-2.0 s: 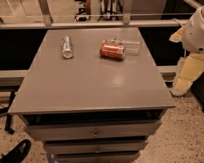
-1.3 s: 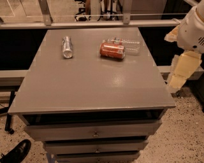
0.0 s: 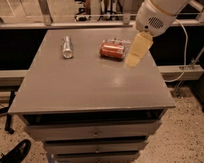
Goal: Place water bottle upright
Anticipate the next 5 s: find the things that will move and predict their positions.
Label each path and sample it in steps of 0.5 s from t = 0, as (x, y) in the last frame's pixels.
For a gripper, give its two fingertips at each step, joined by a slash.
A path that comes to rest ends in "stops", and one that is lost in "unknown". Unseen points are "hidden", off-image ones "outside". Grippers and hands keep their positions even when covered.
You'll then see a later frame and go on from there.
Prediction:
red Coca-Cola can: (112, 51) (112, 51) (112, 51) (112, 51) (112, 51) (112, 51) (112, 51) (112, 52) (111, 55) (109, 58) (108, 60)
robot gripper with yellow fingers: (128, 69)/(134, 27) (125, 64)/(131, 25) (120, 52)/(127, 21) (115, 44)/(122, 22) (114, 42)/(120, 23) (115, 42)/(121, 26) (116, 45)/(121, 30) (116, 47)/(120, 32) (114, 49)/(119, 34) (112, 51)/(117, 35) (110, 53)/(115, 37)

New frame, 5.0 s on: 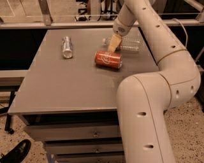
clear plastic water bottle: (123, 44) (123, 44) (123, 44) (125, 42) (126, 40) (126, 37) (127, 33) (129, 31) (131, 30) (137, 29) (141, 29)
red Coca-Cola can: (108, 60) (108, 60) (109, 59) (110, 56) (111, 53) (113, 50) (115, 47) (116, 44) (117, 42) (118, 39) (120, 36)
robot gripper with yellow fingers: (110, 53)/(115, 37) (110, 53)/(114, 38) (112, 50)/(114, 41) (113, 48)/(116, 39) (114, 45)/(117, 36) (114, 40)/(117, 31) (114, 35)/(116, 26) (115, 31)/(118, 22) (118, 28)/(121, 19) (124, 25)/(127, 17) (129, 25)/(134, 17)

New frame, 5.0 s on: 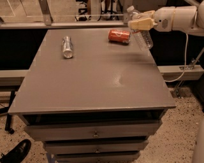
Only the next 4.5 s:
clear plastic water bottle: (141, 29) (140, 32) (139, 34) (137, 36) (136, 38) (136, 40) (136, 40) (136, 40) (137, 40) (138, 39)
red Coca-Cola can: (120, 36) (121, 34) (122, 31) (123, 30) (123, 29) (122, 32) (121, 33) (120, 34) (120, 35) (119, 36)
robot gripper with yellow fingers: (129, 25)/(134, 17) (130, 27)/(135, 19) (131, 28)/(137, 21) (130, 30)/(136, 22) (129, 32)/(136, 25) (129, 35)/(136, 27) (130, 35)/(137, 27) (129, 37)/(139, 27) (131, 42)/(143, 28) (134, 46)/(147, 29)

